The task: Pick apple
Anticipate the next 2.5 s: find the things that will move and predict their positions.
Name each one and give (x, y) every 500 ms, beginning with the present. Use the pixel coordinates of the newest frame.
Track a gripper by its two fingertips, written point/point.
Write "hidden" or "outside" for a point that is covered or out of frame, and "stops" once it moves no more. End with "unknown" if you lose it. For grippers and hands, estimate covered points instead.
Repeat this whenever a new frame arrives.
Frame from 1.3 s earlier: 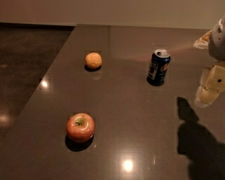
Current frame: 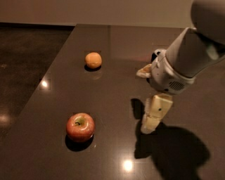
robot gripper: (145, 132)/(137, 74) (127, 141)/(118, 82) (109, 150)/(99, 91) (95, 157)/(84, 97) (86, 154)/(76, 105) (81, 147)/(74, 112)

